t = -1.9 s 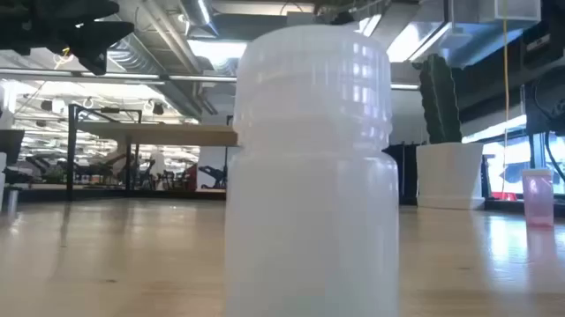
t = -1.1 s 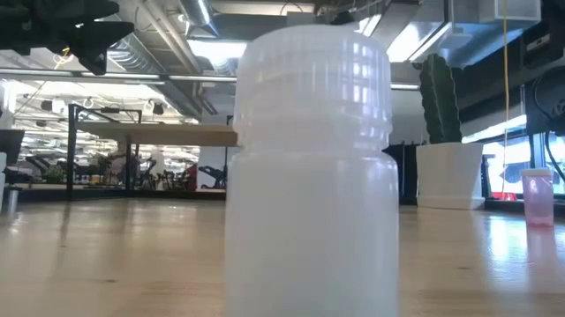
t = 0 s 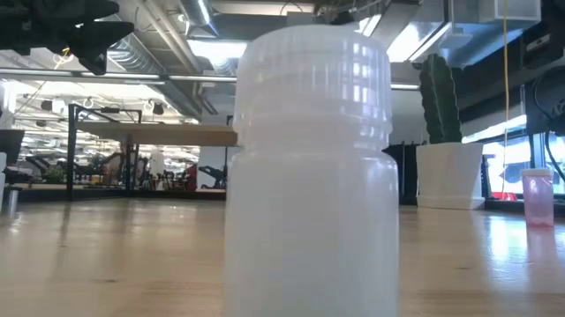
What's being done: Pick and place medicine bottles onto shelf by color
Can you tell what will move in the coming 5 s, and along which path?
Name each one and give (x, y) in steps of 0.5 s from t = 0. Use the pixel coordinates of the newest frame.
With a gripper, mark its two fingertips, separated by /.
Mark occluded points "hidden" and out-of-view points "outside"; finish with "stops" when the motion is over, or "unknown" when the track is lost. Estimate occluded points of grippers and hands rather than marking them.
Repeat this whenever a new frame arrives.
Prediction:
robot's left gripper: (132, 25)/(118, 8) (134, 21)/(121, 3) outside (143, 4)/outside (60, 49)/(60, 29) (27, 34)/(15, 9) outside outside (3, 60)/outside (1, 59)/outside (1, 68)/(5, 56)

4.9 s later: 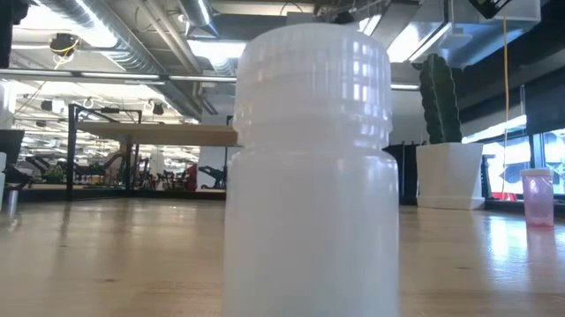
white plastic medicine bottle: (0, 182) (0, 182) (0, 182) (0, 182) (0, 182) (0, 182) (14, 139) (101, 57) (148, 38) (169, 44) (157, 68)
robot's left gripper: outside outside outside outside outside outside (3, 136)/(0, 132) (108, 47)/(111, 36) (148, 24)/(153, 17) (168, 45)/(175, 41) (152, 68)/(161, 67)
robot's right gripper: outside outside outside outside outside outside outside outside outside outside/(427, 3) outside/(426, 4)

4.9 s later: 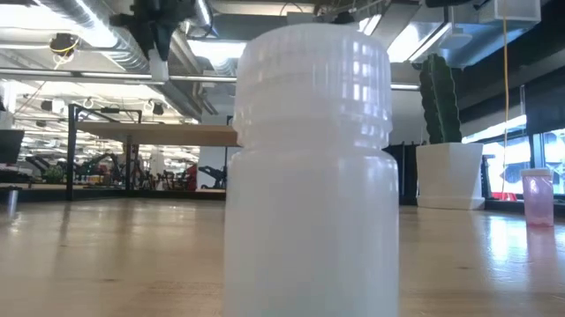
white plastic medicine bottle: (158, 65) (153, 79) (148, 93) (145, 101) (145, 101) (145, 106) (146, 111) (147, 117) (147, 121) stops
robot's left gripper: (154, 63)/(162, 62) (151, 87)/(160, 88) (139, 96)/(147, 98) (141, 97)/(150, 98) (141, 97)/(151, 98) (136, 105)/(146, 106) (140, 110)/(151, 111) (142, 116)/(153, 117) (141, 118)/(153, 119) (136, 118)/(158, 120) (135, 111)/(160, 112)

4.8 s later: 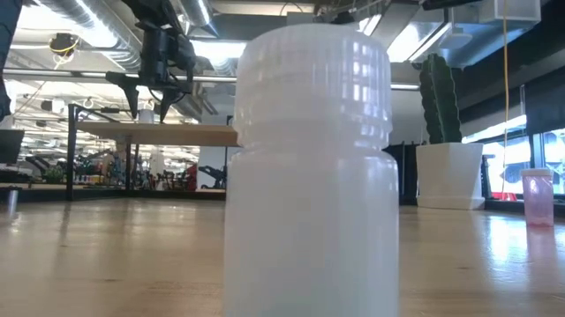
robot's left gripper: (135, 116)/(160, 119) (138, 100)/(163, 100) (166, 59)/(185, 53) (179, 29)/(189, 15) (170, 38)/(175, 19) (175, 11)/outside outside outside outside (201, 22)/outside (236, 74)/(214, 58)
robot's right gripper: (427, 2)/(423, 7) (427, 2)/(423, 7) (427, 2)/(423, 7) (427, 2)/(423, 7) (427, 2)/(423, 7) outside outside outside outside outside outside/(346, 5)

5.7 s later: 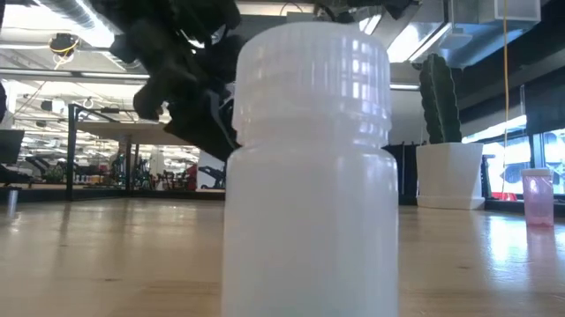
pale yellow medicine vial: hidden hidden hidden hidden hidden hidden hidden hidden (235, 94) (207, 59) (183, 65)
robot's left gripper: (256, 165)/(240, 166) (270, 169)/(255, 168) (270, 169)/(256, 169) (270, 176)/(259, 176) (273, 173)/(265, 173) (272, 172)/(266, 172) (270, 172)/(265, 172) (269, 148)/(266, 146) (238, 78)/(238, 74) (203, 46)/(207, 43) (177, 55)/(184, 54)
robot's right gripper: outside/(346, 5) outside/(346, 5) outside/(346, 5) outside/(346, 6) outside/(346, 6) outside/(346, 6) outside/(346, 6) outside/(346, 6) outside/(346, 6) outside/(343, 13) (336, 16)/(337, 28)

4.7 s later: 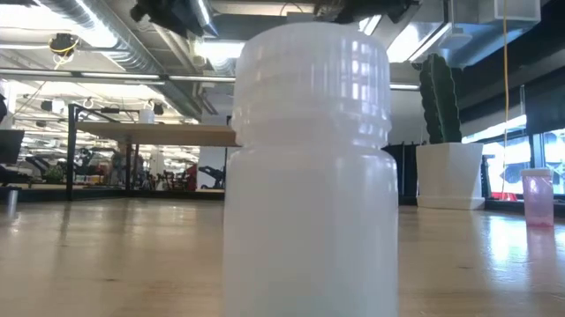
pale yellow medicine vial: (197, 49) (173, 75) (167, 86) (165, 90) (168, 101) (172, 110) (173, 112) stops
robot's left gripper: (195, 37)/(200, 35) (169, 69)/(177, 68) (165, 80)/(173, 80) (165, 81)/(173, 80) (167, 96)/(176, 97) (169, 102)/(178, 103) (172, 105)/(181, 106) (174, 105)/(182, 106) (171, 106)/(179, 107) (170, 108)/(178, 109) (172, 111)/(180, 112)
robot's right gripper: (341, 4)/(341, 18) (334, 22)/(335, 31) (331, 24)/(333, 31) (331, 24)/(333, 31) (331, 25)/(334, 32) (333, 30)/(339, 35) (331, 26)/(335, 33) stops

